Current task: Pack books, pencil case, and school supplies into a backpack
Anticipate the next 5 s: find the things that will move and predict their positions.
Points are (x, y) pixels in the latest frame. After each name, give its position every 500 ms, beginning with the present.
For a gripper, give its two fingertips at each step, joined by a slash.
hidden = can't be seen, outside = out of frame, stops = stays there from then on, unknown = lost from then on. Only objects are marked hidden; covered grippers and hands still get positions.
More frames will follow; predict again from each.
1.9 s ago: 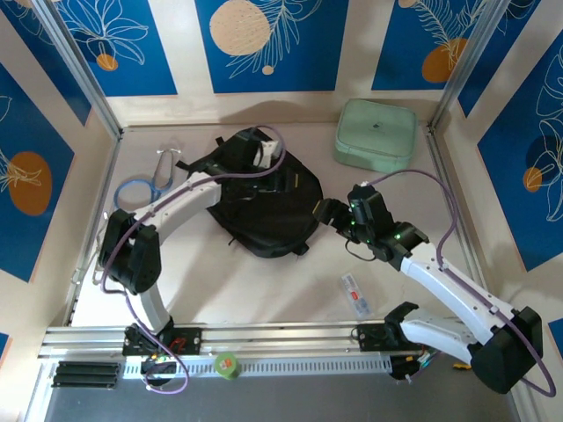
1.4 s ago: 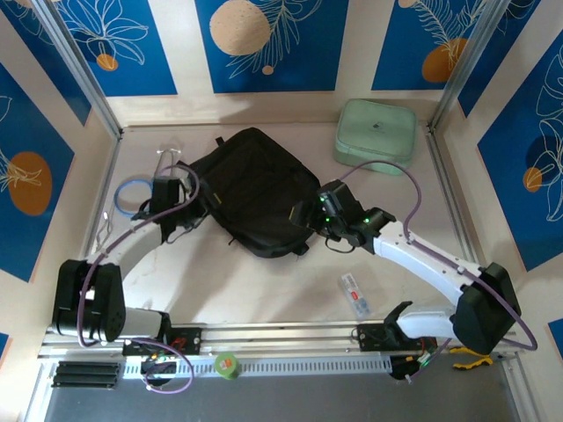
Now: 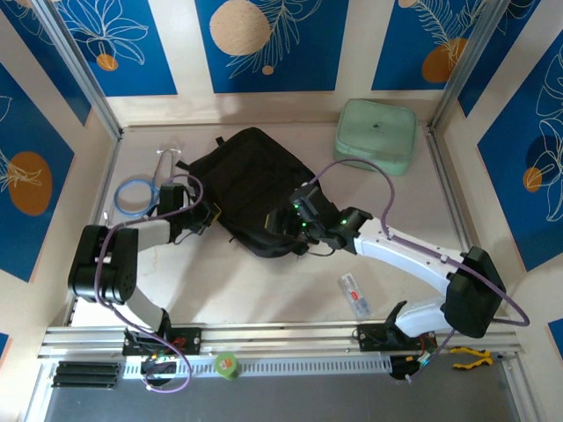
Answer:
left gripper: (220, 210)/(211, 223) (224, 206)/(215, 219) (228, 201)/(219, 215) (229, 200)/(220, 214) (231, 199)/(222, 213) (230, 197)/(220, 212) (222, 196)/(208, 214) (220, 199)/(204, 218) (233, 210)/(219, 228) (231, 222)/(225, 229) (231, 222)/(226, 229)
right gripper: (266, 223)/(270, 232) (251, 223)/(256, 233) (237, 223)/(243, 233) (238, 227)/(242, 234) (255, 237)/(258, 241) (268, 243)/(272, 248) (249, 233)/(256, 238) (233, 228)/(241, 234) (230, 232)/(239, 236) (245, 239)/(250, 246) (290, 235)/(292, 241)

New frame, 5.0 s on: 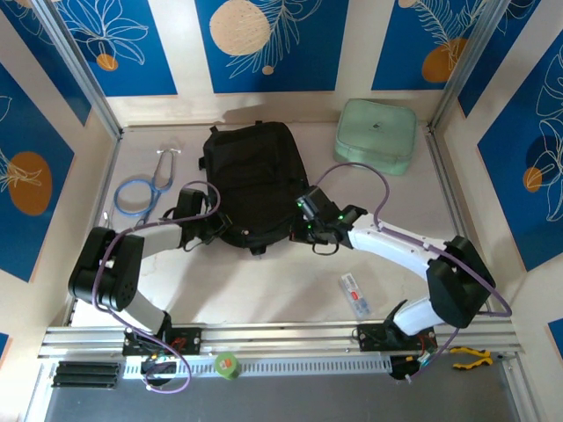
left gripper: (231, 222)/(226, 229) (233, 220)/(226, 227) (234, 219)/(228, 226) (235, 219)/(229, 226) (237, 219)/(230, 226) (238, 218)/(230, 225) (238, 216)/(231, 224) (239, 216)/(231, 224) (240, 215)/(232, 223) (234, 194)/(229, 201) (209, 216)/(204, 223)
right gripper: (290, 235)/(292, 241) (249, 244)/(253, 251) (240, 245)/(243, 251) (250, 244)/(254, 251) (267, 245)/(271, 251) (250, 250)/(255, 256) (250, 251)/(255, 257) (263, 251)/(267, 256) (284, 243)/(288, 248) (259, 237)/(263, 245) (227, 237)/(234, 244)

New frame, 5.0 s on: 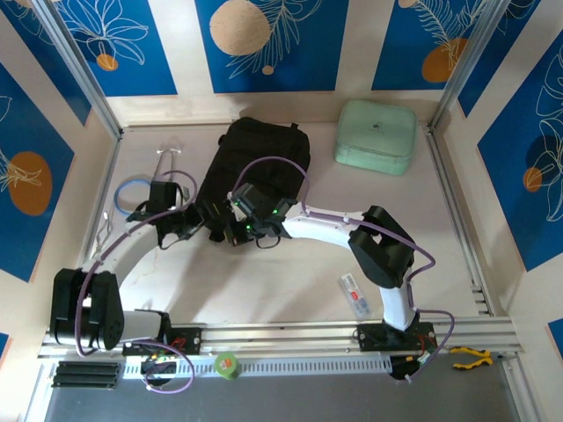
black backpack: (255, 178) (256, 179) (256, 180) (256, 183) (257, 185) (259, 192) (263, 199) (266, 207) stops
left gripper: (209, 216)/(204, 223) (215, 218)/(209, 225) (220, 221)/(214, 227) (224, 225)/(218, 232) (227, 230)/(222, 236) (244, 220)/(240, 228) (265, 207)/(261, 216) (285, 193)/(283, 204) (297, 193)/(292, 201) (300, 199)/(294, 206) (296, 191)/(290, 198)
right gripper: (227, 237)/(234, 244) (249, 233)/(254, 240) (271, 229)/(274, 235) (279, 219)/(282, 225) (287, 209)/(290, 215) (294, 204)/(302, 212) (302, 202)/(315, 211) (309, 199)/(328, 209) (314, 200)/(333, 213) (313, 203)/(332, 217) (309, 205)/(327, 217)

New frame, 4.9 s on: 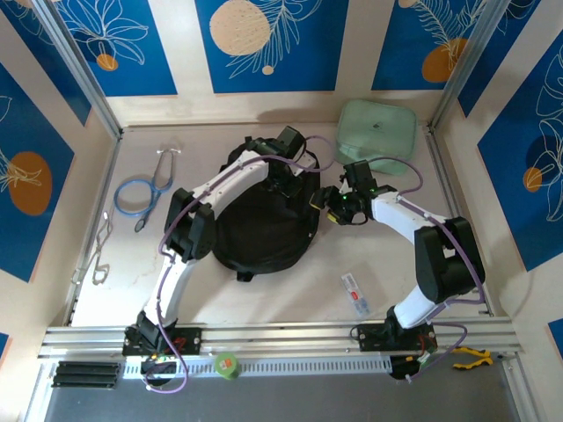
clear plastic stationery case with red label: (355, 295) (355, 295) (355, 295) (355, 295) (355, 295) (355, 295) (355, 295) (355, 295) (351, 267) (350, 255) (345, 249)
left gripper: (296, 191)/(290, 198) (295, 191)/(289, 198) (294, 192)/(289, 198) (293, 193)/(288, 199) (258, 189)/(254, 195) (232, 193)/(229, 198) (230, 178)/(228, 186) (233, 179)/(230, 187) (236, 181)/(234, 189) (241, 183)/(239, 192) (252, 187)/(247, 196)
right gripper: (310, 205)/(328, 217) (308, 207)/(324, 217) (306, 210)/(320, 218) (304, 213)/(316, 218) (310, 210)/(317, 216) (302, 200)/(311, 207) (323, 229)/(333, 233) (327, 275)/(361, 289) (329, 247)/(355, 262) (333, 247)/(361, 261) (333, 254)/(361, 266)

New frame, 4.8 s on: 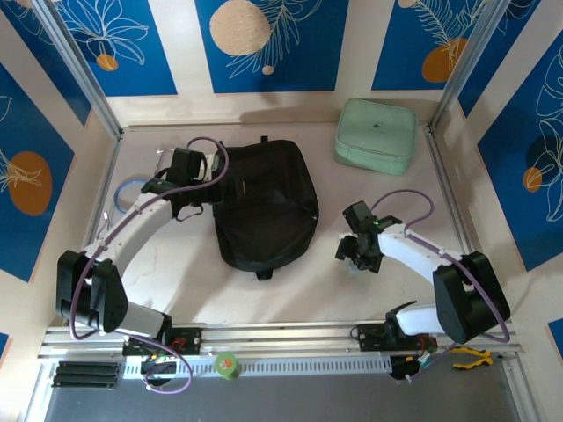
black backpack: (264, 206) (264, 206) (264, 206) (264, 206) (264, 206) (264, 206) (264, 206) (264, 206) (264, 206) (279, 206) (289, 206)
clear plastic stationery case with red label: (350, 253) (338, 243) (326, 232) (314, 223) (303, 216) (294, 205) (289, 179) (287, 174) (305, 188) (328, 190) (328, 193)
left gripper: (245, 186)/(243, 194) (263, 189)/(254, 200) (282, 193)/(266, 205) (297, 196)/(277, 209) (298, 194)/(285, 206) (296, 189)/(290, 198) (287, 166)/(282, 173) (282, 164)/(273, 175) (272, 202)/(268, 211) (307, 228)/(304, 236) (318, 225)/(315, 234)
right gripper: (337, 258)/(369, 270) (326, 249)/(348, 260) (316, 241)/(327, 251) (306, 233)/(310, 241) (302, 222)/(314, 230) (297, 209)/(314, 217) (291, 188)/(300, 200) (290, 183)/(297, 194) (305, 194)/(310, 203) (327, 198)/(332, 206) (328, 201)/(334, 209)

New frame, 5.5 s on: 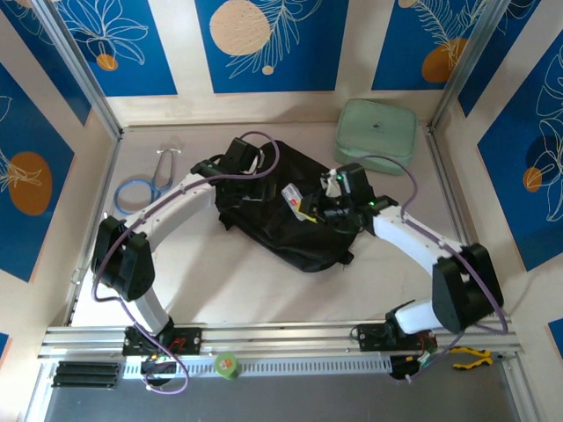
clear plastic stationery case with red label: (295, 202) (295, 205) (305, 213) (306, 212) (307, 212) (303, 212) (299, 211) (292, 204) (290, 198) hidden hidden
left gripper: (275, 188)/(272, 196) (273, 190)/(270, 198) (274, 193)/(271, 201) (284, 199)/(280, 207) (294, 205)/(289, 212) (294, 203)/(288, 210) (290, 199)/(285, 206) (286, 198)/(281, 204) stops
right gripper: (296, 207)/(301, 215) (292, 209)/(298, 216) (299, 215)/(304, 222) (302, 216)/(308, 223) (305, 217)/(312, 225) (303, 217)/(309, 224) (300, 216)/(305, 223) (291, 208)/(297, 215) (296, 211)/(300, 218) (296, 209)/(300, 215) (289, 201)/(294, 207)

